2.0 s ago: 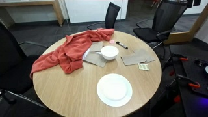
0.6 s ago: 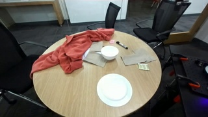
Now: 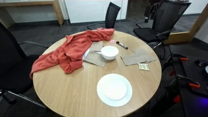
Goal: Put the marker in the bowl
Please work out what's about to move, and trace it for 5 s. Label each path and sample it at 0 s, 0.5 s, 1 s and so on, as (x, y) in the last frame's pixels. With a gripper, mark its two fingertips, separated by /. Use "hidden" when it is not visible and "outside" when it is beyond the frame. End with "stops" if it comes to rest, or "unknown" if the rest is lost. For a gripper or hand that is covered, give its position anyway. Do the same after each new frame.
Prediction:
gripper: (152, 19)/(147, 22) (141, 27)/(135, 30) (136, 31)/(130, 34) (136, 31)/(130, 34) (135, 34)/(129, 37) (134, 36)/(129, 40) (130, 38)/(124, 42) (125, 40)/(118, 43) (122, 41)/(116, 44) (119, 43)/(116, 44) (117, 42)/(116, 43)

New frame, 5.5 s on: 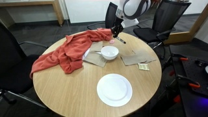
black and grey marker: (120, 39) (118, 39) (115, 40) (113, 41) (113, 42) (112, 44) (111, 46) (109, 48) (108, 50) stops
gripper: (116, 37)/(114, 37) (114, 35)/(112, 36) (111, 36)/(109, 36) (109, 34)/(107, 34) (109, 36)/(107, 36) (109, 36)/(106, 37) (108, 39)/(105, 40) (106, 40)/(103, 41) (106, 40)/(100, 42) (109, 36)/(98, 39) (115, 33)/(104, 38)

